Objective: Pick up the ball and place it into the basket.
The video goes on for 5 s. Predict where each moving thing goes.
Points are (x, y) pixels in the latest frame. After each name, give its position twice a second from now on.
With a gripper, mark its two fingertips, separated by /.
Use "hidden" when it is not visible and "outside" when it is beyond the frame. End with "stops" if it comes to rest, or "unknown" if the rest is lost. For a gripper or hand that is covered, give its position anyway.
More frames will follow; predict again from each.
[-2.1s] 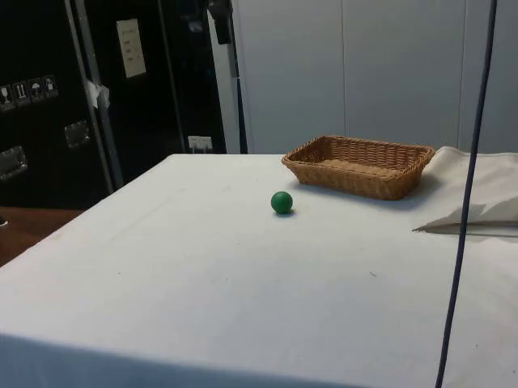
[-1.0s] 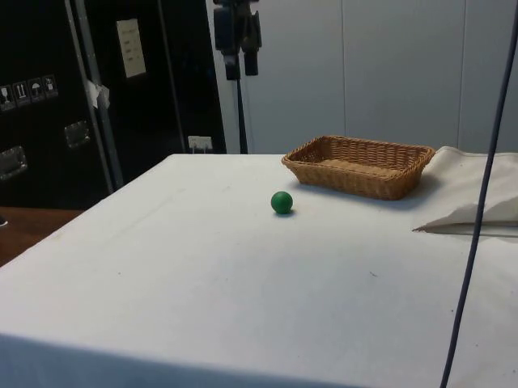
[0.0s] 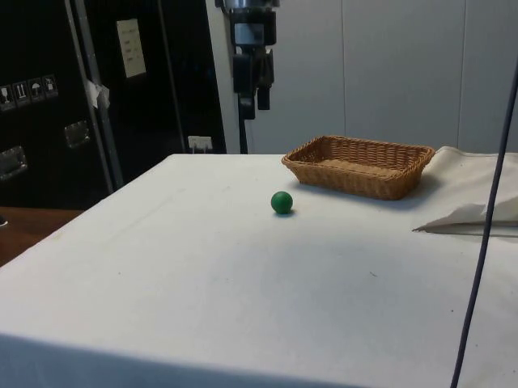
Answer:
green ball: (282, 202) (282, 202) (282, 202) (282, 202) (282, 202) (282, 202) (282, 202) (281, 203) (280, 205) (279, 198) (277, 174)
black gripper: (248, 118)/(264, 108) (255, 140)/(270, 129) (260, 156)/(274, 143) (265, 171)/(277, 157) (269, 186)/(281, 170) (272, 196)/(283, 179) (274, 205)/(285, 188) (276, 211)/(286, 195) (277, 212)/(285, 199) (276, 205)/(283, 193) (274, 180)/(281, 169)

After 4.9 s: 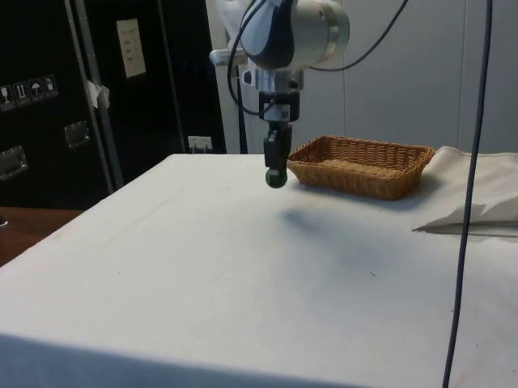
green ball: (276, 177) (279, 160) (283, 143) (291, 132) (307, 128) (325, 140) (333, 157) (340, 159) (342, 159) (335, 162) (332, 164)
black gripper: (274, 183)/(281, 172) (277, 165)/(283, 156) (280, 147)/(286, 139) (290, 137)/(295, 128) (306, 132)/(310, 125) (324, 144)/(329, 135) (332, 159)/(337, 149) (333, 158)/(340, 146) (324, 151)/(333, 138) (316, 147)/(326, 134) (301, 141)/(312, 130)

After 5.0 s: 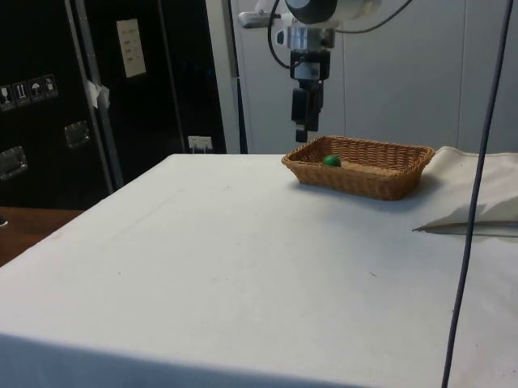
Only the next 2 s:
black gripper: (301, 141)/(312, 130) (290, 144)/(302, 132) (279, 148)/(292, 133) (268, 148)/(283, 133) (261, 147)/(278, 132)

